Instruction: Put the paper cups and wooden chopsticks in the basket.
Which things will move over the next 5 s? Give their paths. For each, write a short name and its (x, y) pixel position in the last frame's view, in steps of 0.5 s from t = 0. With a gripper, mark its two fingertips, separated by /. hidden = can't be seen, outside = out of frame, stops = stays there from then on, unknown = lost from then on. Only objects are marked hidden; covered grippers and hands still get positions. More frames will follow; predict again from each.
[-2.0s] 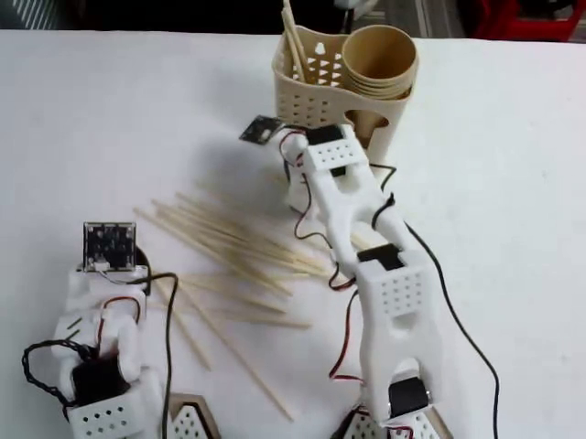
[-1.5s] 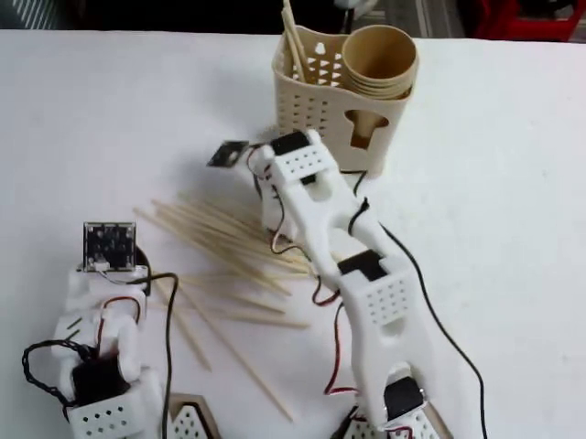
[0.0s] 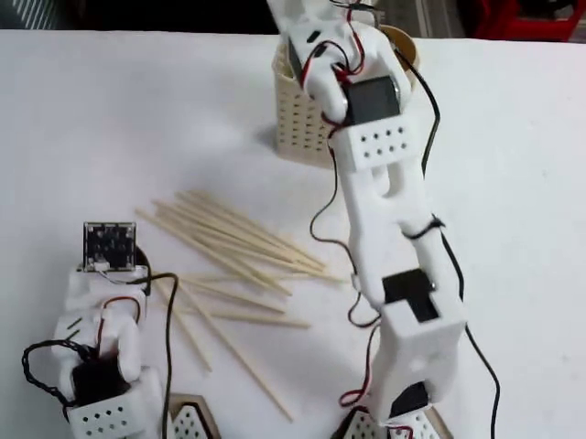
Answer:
wooden chopstick: (273, 259) (273, 259) (273, 259) (273, 259) (273, 259) (273, 259) (273, 259) (273, 259) (273, 259) (267, 244) (269, 229)
wooden chopstick: (212, 252) (212, 252) (212, 252) (212, 252) (212, 252) (212, 252) (212, 252) (212, 252) (212, 252) (217, 240) (222, 231)
wooden chopstick: (224, 252) (224, 252) (224, 252) (224, 252) (224, 252) (224, 252) (224, 252) (224, 252) (224, 252) (241, 246) (260, 245)
wooden chopstick: (240, 241) (240, 241) (240, 241) (240, 241) (240, 241) (240, 241) (240, 241) (240, 241) (240, 241) (247, 238) (253, 237)
left gripper: (128, 254)/(139, 254) (128, 254)/(139, 254) (128, 254)/(139, 254) (128, 254)/(139, 254) (128, 253)/(140, 254) (124, 243)/(148, 254) (126, 227)/(160, 254) (163, 214)/(174, 253) (195, 223)/(198, 259) (208, 224)/(210, 248) (212, 224)/(214, 236)
right gripper: (299, 37)/(307, 33) (287, 46)/(310, 37) (292, 62)/(323, 49) (307, 85)/(341, 70) (318, 155)/(349, 139) (346, 188)/(376, 175) (377, 194)/(407, 187) (382, 193)/(409, 187) (399, 190)/(424, 186) stops

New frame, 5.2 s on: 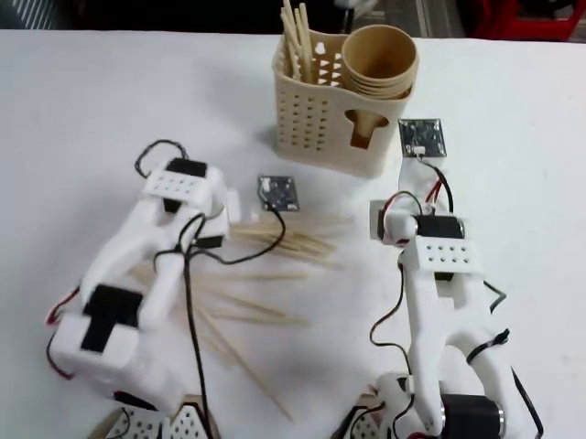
wooden chopstick: (169, 313) (169, 313) (169, 313) (169, 313) (169, 313) (169, 313) (169, 313) (170, 312) (162, 325) (157, 332) (157, 332)
wooden chopstick: (207, 291) (207, 291) (207, 291) (207, 291) (207, 291) (207, 291) (207, 291) (207, 292) (204, 305) (203, 315) (203, 316)
wooden chopstick: (273, 225) (273, 186) (271, 152) (285, 179) (297, 238) (297, 245) (299, 244) (300, 246) (305, 253) (310, 260) (311, 261)
wooden chopstick: (223, 230) (227, 201) (228, 178) (239, 202) (255, 246) (256, 252) (256, 252) (256, 251) (256, 240) hidden hidden
wooden chopstick: (266, 247) (267, 248) (268, 249) (268, 249) (268, 250) (268, 252) (268, 252) (266, 252) (259, 251) (255, 254) (253, 256)
wooden chopstick: (255, 238) (255, 238) (255, 238) (255, 238) (255, 238) (255, 238) (255, 238) (259, 239) (268, 241) stops
left gripper: (212, 223)/(214, 234) (221, 198)/(224, 207) (220, 175)/(224, 184) (231, 197)/(235, 206) (245, 240)/(247, 252) (244, 241)/(248, 265) (254, 238)/(259, 272) (269, 239)/(273, 268) (277, 230)/(280, 242) (272, 212)/(276, 222) (283, 160)/(289, 169)
right gripper: (399, 190)/(424, 186) (418, 188)/(442, 186) (426, 186)/(450, 185) (427, 186)/(451, 185) (430, 186)/(455, 185) (432, 186)/(457, 186) stops

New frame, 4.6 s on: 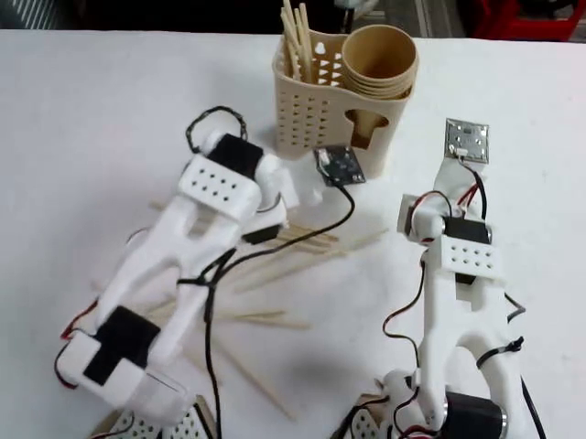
wooden chopstick: (231, 276) (231, 276) (231, 276) (231, 276) (231, 276) (231, 276) (231, 276) (231, 276) (231, 276) (232, 272) (236, 262)
left gripper: (271, 209)/(275, 219) (287, 148)/(292, 156) (300, 88)/(307, 95) (311, 56)/(319, 62) (309, 75)/(318, 86) (298, 116)/(312, 135) (288, 157)/(305, 184) (280, 200)/(297, 229) (280, 227)/(292, 252) (286, 232)/(294, 250) (292, 229)/(296, 239)

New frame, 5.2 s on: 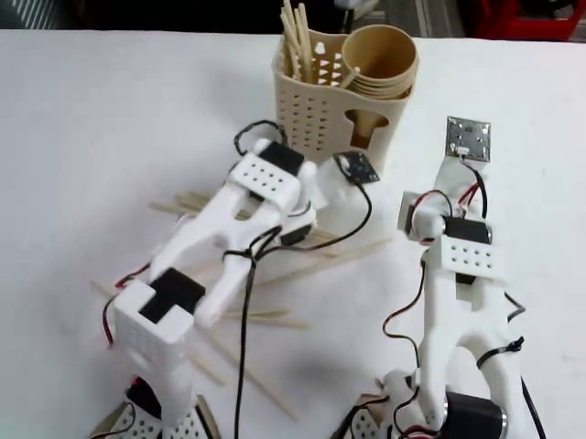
wooden chopstick: (236, 255) hidden hidden hidden hidden hidden (327, 80) stops
wooden chopstick: (256, 244) hidden hidden hidden (330, 91) stops
left gripper: (294, 220)/(298, 230) (306, 161)/(311, 169) (309, 101)/(315, 108) (311, 45)/(319, 52) (323, 43)/(332, 50) (314, 62)/(330, 77) (301, 88)/(323, 114) (286, 161)/(301, 192) (282, 192)/(293, 223) (281, 216)/(288, 247) (285, 218)/(288, 236)

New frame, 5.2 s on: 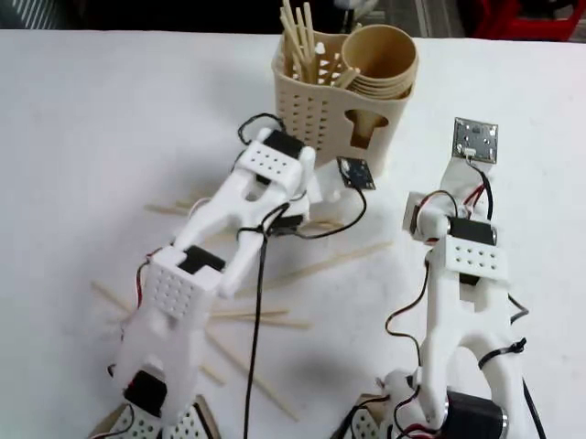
wooden chopstick: (270, 229) (273, 198) (277, 168) hidden hidden hidden hidden (322, 64) stops
left gripper: (287, 216)/(289, 227) (287, 187)/(290, 197) (291, 140)/(296, 149) (302, 71)/(309, 79) (311, 58)/(318, 64) (315, 54)/(327, 64) (256, 57)/(280, 73) (161, 71)/(197, 90) (51, 114)/(94, 125) outside outside
right gripper: (443, 186)/(468, 187) (443, 186)/(468, 187) (443, 186)/(468, 187) (443, 186)/(468, 187) (443, 186)/(468, 187) (443, 186)/(468, 187) (443, 186)/(468, 187) (431, 186)/(457, 186) (384, 189)/(416, 182) (328, 223)/(357, 209) (268, 272)/(288, 252)

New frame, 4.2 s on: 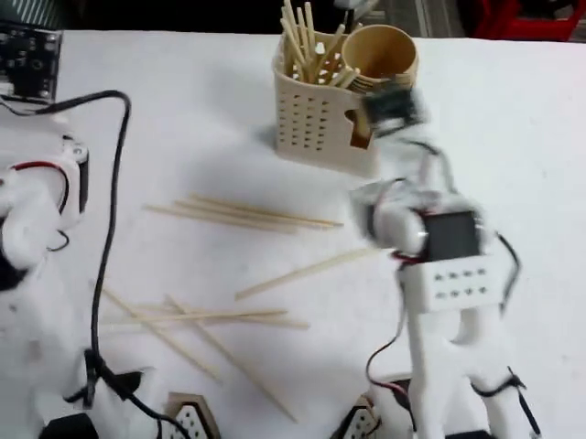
wooden chopstick: (227, 316) (227, 316) (227, 316) (228, 315) (236, 294) (252, 224) hidden hidden hidden (313, 57) (313, 57)
wooden chopstick: (203, 316) (203, 316) (203, 316) (203, 314) (207, 286) (238, 184) (284, 50) hidden hidden (295, 60) (295, 60)
left gripper: (14, 128)/(60, 137) outside outside outside outside outside outside outside outside (0, 151)/(26, 145) outside
right gripper: (368, 190)/(403, 181) (308, 239)/(334, 224) (248, 288)/(266, 266) (201, 324)/(210, 300) (211, 293)/(216, 284) (246, 195)/(252, 188) (297, 73)/(306, 69) (305, 55)/(314, 51) (289, 38)/(321, 49) (320, 82)/(353, 71) (271, 177)/(295, 159)

